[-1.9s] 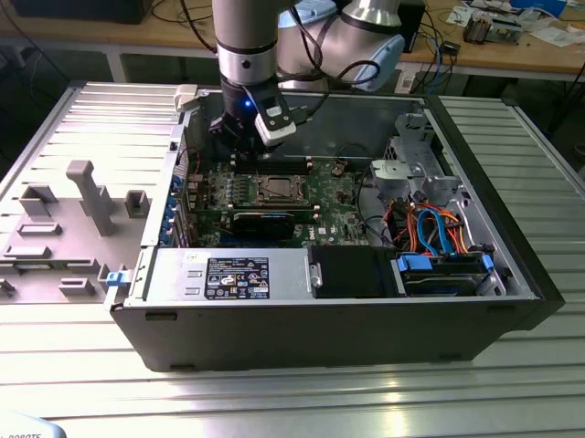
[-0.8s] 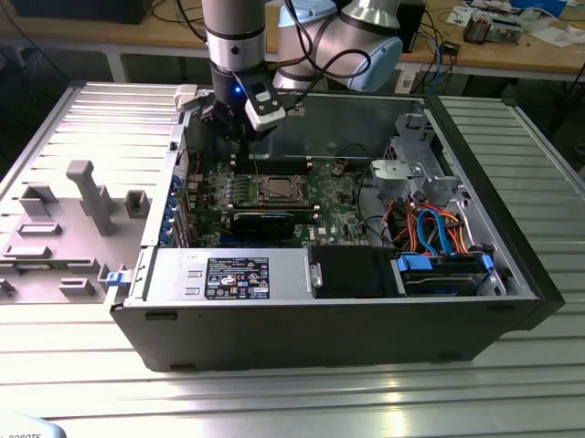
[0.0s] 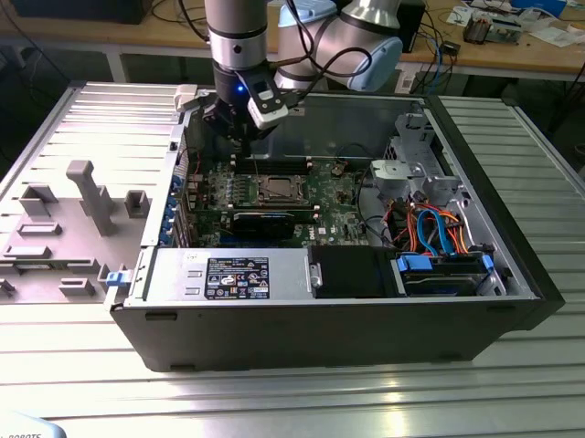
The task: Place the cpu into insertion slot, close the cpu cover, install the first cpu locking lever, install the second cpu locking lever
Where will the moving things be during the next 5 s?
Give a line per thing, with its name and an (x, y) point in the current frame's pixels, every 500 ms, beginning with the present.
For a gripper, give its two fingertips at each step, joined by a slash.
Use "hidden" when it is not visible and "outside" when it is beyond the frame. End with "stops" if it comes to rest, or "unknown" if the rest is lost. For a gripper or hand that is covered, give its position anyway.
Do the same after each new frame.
metal CPU locking lever: (256, 165) (257, 165) (257, 164) (258, 164) (262, 165) (266, 165) (270, 166) (274, 166) stops
gripper: (247, 155)/(246, 155) (250, 155)/(250, 155) (251, 155)/(251, 155) (251, 155)/(251, 155) (251, 155)/(251, 155) (255, 155)/(254, 155) (261, 156)/(261, 156) (262, 155)/(261, 155) (264, 156)/(263, 156) (268, 159)/(267, 159) (270, 161)/(270, 161)

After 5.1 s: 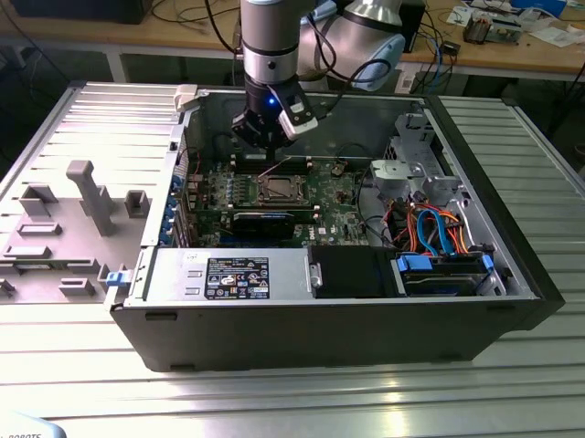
gripper: (271, 162)/(270, 162) (273, 162)/(272, 162) (274, 162)/(274, 162) (276, 162)/(275, 162) (277, 162)/(277, 162) (278, 162)/(278, 162) (279, 162)/(279, 162) (281, 163)/(280, 163) (283, 163)/(282, 163) (284, 165)/(284, 165) (286, 167)/(286, 167)

